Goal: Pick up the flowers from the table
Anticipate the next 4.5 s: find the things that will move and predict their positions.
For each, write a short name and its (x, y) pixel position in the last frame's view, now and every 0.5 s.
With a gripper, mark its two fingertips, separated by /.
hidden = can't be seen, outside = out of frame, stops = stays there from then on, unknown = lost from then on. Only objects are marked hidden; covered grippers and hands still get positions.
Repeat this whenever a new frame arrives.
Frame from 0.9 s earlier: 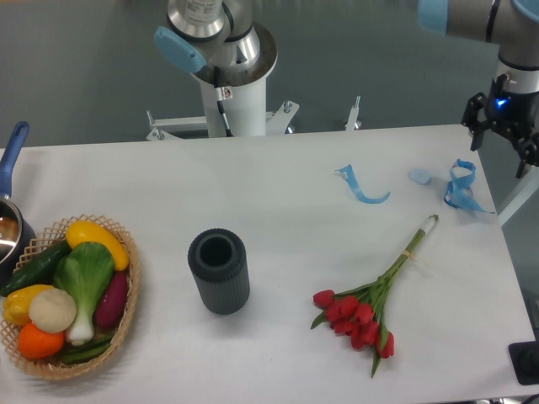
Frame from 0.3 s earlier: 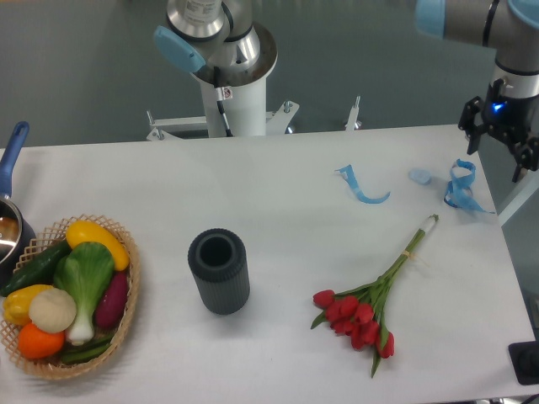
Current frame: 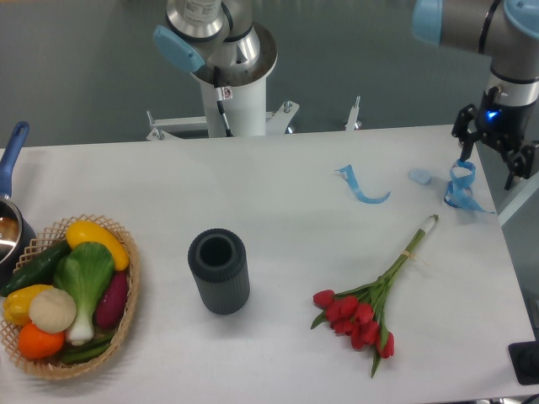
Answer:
bunch of red tulips: (373, 298) (373, 298) (373, 298) (373, 298) (373, 298) (373, 298) (373, 298) (371, 296) (370, 292) (375, 287)
gripper: (509, 183)/(467, 158) (473, 214)/(431, 189) (438, 246)/(396, 221) (404, 268)/(366, 242) (401, 284)/(363, 258) (395, 289)/(358, 263) (393, 291)/(359, 267) (389, 291)/(365, 273) (384, 287)/(371, 278) (387, 281)/(378, 275)

